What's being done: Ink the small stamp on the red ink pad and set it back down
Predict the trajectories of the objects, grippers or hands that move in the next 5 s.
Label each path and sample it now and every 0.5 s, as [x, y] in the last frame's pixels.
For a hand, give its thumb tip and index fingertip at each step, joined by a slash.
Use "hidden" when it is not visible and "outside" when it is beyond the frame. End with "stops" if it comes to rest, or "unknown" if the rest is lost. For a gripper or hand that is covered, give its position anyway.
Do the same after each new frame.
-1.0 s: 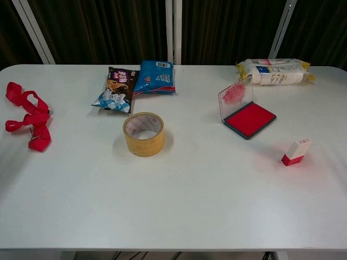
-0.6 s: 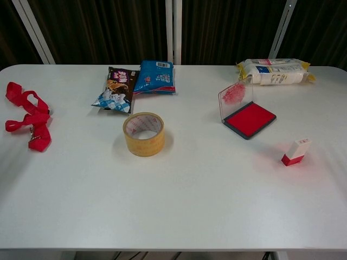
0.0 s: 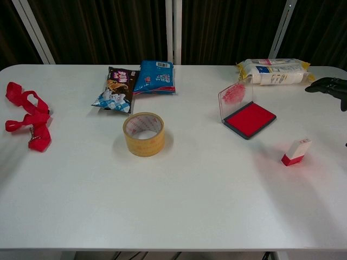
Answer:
small white stamp with red base: [297, 152] [297, 152] [297, 152] [297, 152] [296, 152] [295, 146] [293, 120] [269, 108] [258, 112] [257, 112] [275, 118]
gray robot hand with black fingers: [346, 145]/[306, 90] [315, 154]/[281, 116] [303, 155]/[282, 132] [300, 155]/[286, 139] [297, 154]/[288, 143] [295, 148]/[289, 140] [292, 124]/[288, 114] [267, 110]/[263, 102] [255, 114]/[250, 106] [253, 116]/[249, 108] [271, 120]/[268, 113]

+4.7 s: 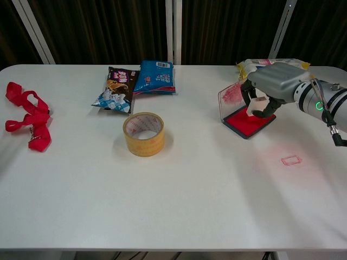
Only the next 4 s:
small white stamp with red base: [256, 109] [287, 123] [303, 137] [299, 149] [298, 152] stops
gray robot hand with black fingers: [252, 112]/[249, 106] [283, 126]/[280, 118] [300, 141]/[297, 132] [297, 152]/[293, 143] [295, 155]/[291, 146] [295, 152]/[288, 146] [296, 148]/[285, 141] [307, 145]/[290, 131] outside

